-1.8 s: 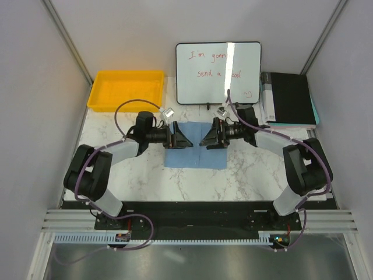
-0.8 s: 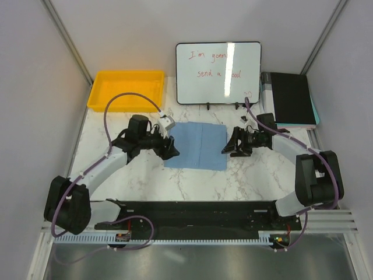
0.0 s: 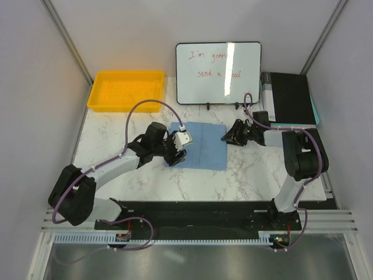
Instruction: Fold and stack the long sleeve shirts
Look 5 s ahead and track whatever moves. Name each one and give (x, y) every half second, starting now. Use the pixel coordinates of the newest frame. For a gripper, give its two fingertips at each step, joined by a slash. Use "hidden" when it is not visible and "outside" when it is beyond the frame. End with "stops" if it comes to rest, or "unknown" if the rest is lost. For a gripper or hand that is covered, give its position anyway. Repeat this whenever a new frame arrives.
blue long sleeve shirt: (196, 146) (192, 150) (188, 150) (188, 150) (187, 151) (188, 150) (199, 152) (224, 158) (201, 168) (192, 171) (189, 170)
robot's left gripper: (180, 148)/(185, 159) (191, 150)/(198, 165) (204, 153)/(213, 169) (212, 154)/(221, 170) (209, 153)/(216, 167) (206, 157)/(207, 159) (204, 162)/(204, 162) (229, 146)/(229, 146) (183, 157)/(183, 157) (167, 151)/(176, 145) (167, 128)/(176, 132)
robot's right gripper: (222, 139)/(227, 142) (222, 155)/(222, 155) (216, 155)/(216, 155) (215, 154)/(215, 154) (215, 157)/(215, 157) (214, 157)/(216, 161) (226, 121)/(234, 133) (228, 118)/(239, 122) (231, 120)/(242, 124) (232, 127)/(238, 130) (223, 153)/(228, 154)

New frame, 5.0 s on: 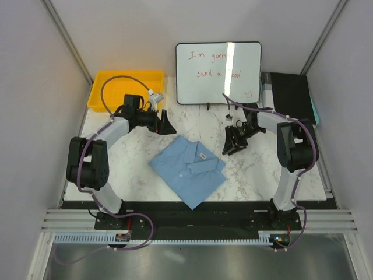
blue long sleeve shirt: (189, 170) (189, 170) (188, 169) (186, 167) (187, 163) (188, 160) (188, 160) (210, 160) (264, 167) (291, 166) (295, 164)
robot's left gripper: (168, 128)/(176, 132) (177, 139)/(184, 144) (177, 140)/(177, 140) (172, 139)/(174, 139) (159, 131)/(169, 134) (177, 147)/(191, 158) (145, 127)/(162, 129) (139, 126)/(156, 125) (142, 123)/(158, 123) stops
robot's right gripper: (223, 153)/(228, 154) (222, 161)/(226, 160) (223, 164)/(223, 164) (223, 163)/(223, 163) (218, 145)/(218, 145) (216, 134)/(226, 135) (192, 157)/(203, 146) (206, 173)/(212, 158) (280, 184)/(285, 170) (306, 178)/(307, 164) (301, 170)/(304, 157)

